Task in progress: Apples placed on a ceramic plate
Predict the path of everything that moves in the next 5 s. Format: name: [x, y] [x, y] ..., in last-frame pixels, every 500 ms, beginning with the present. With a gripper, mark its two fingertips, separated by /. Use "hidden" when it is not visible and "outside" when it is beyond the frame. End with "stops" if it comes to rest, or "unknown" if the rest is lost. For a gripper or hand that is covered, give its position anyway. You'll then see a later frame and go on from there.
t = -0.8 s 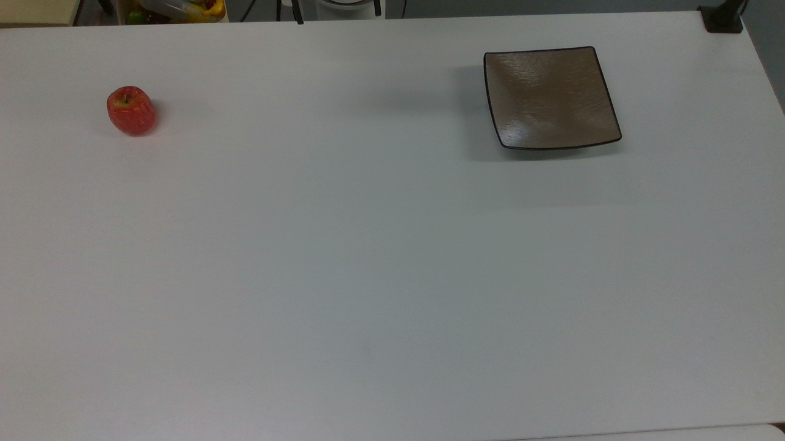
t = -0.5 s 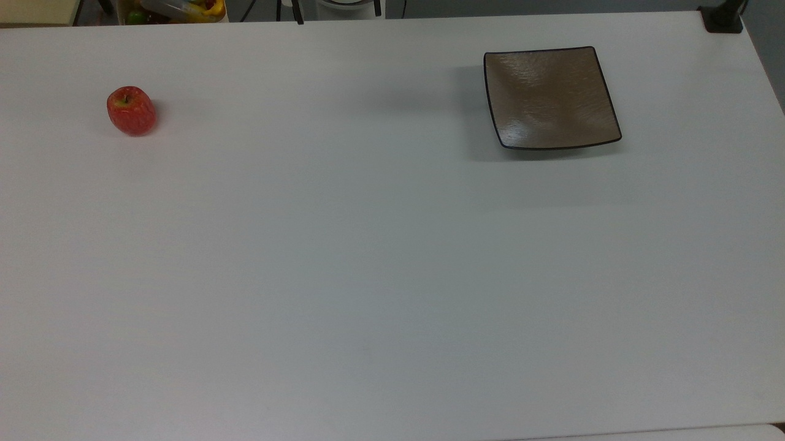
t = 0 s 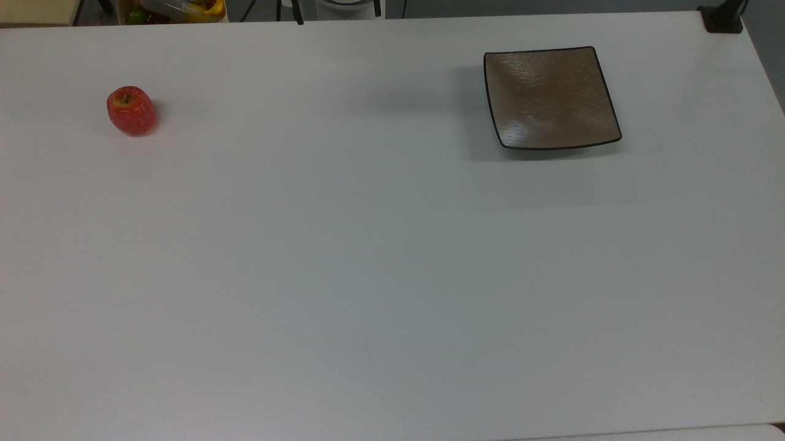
red apple: [131, 110] [131, 110] [131, 110] [131, 110] [131, 110] [131, 110] [131, 110] [131, 110] [131, 110] [134, 103] [147, 68]
gripper: [304, 18]/[374, 11] [295, 17]/[362, 1] [239, 13]/outside outside [82, 26]/[148, 18] [90, 69]/[150, 63] [89, 97]/[145, 92] [102, 110]/[156, 104] [111, 113]/[154, 108] [112, 113]/[151, 108] [128, 69]/[171, 60]

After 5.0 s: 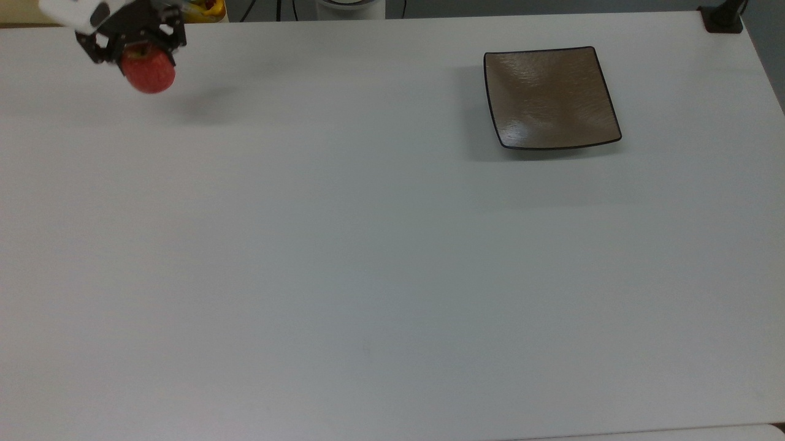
red apple: [147, 67] [252, 33] [378, 9] [488, 24] [532, 65] [538, 94] [541, 101] stops
gripper: [129, 68]/[171, 60] [213, 20]/[258, 8] [369, 15]/outside [472, 18]/[509, 2] [516, 77]/[551, 63] [520, 104]/[553, 93] [518, 107]/[558, 94] [527, 90]/[576, 77] [476, 14]/[537, 10] [372, 1]/[440, 8] [321, 14]/[390, 15]

